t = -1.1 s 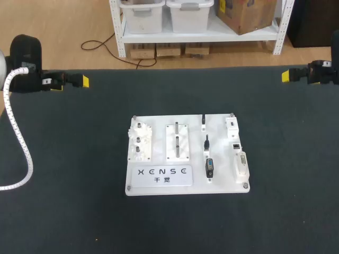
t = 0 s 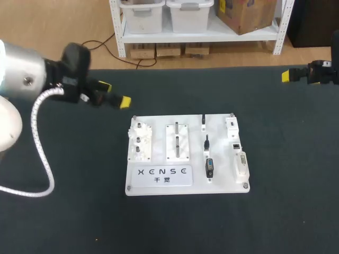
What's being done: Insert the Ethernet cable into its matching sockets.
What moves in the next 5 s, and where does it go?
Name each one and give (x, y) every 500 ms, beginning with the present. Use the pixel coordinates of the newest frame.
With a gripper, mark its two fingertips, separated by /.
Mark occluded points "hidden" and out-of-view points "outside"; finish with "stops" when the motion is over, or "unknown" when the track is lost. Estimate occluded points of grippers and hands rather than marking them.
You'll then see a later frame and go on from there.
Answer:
robot's left gripper: (109, 89)/(127, 102) (139, 102)/(145, 127) (151, 114)/(145, 143) (149, 121)/(147, 148) (146, 125)/(149, 151) stops
robot's right gripper: (284, 79)/(308, 81) (284, 79)/(308, 81) (284, 79)/(308, 81) (284, 79)/(308, 81) (284, 79)/(308, 81) (284, 79)/(308, 81) (240, 91)/(267, 92) (209, 120)/(241, 121) (195, 142)/(227, 140) (195, 144)/(221, 141) (206, 144)/(210, 144)

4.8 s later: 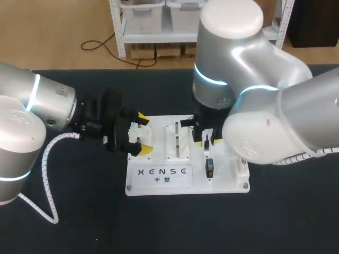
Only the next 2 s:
black Ethernet plug: (207, 143) (208, 139) (224, 135) (236, 137) (238, 138)
robot's right gripper: (202, 144)/(213, 143) (206, 141)/(210, 140) (223, 134)/(227, 133) (236, 137)/(240, 136) (237, 138)/(242, 138)

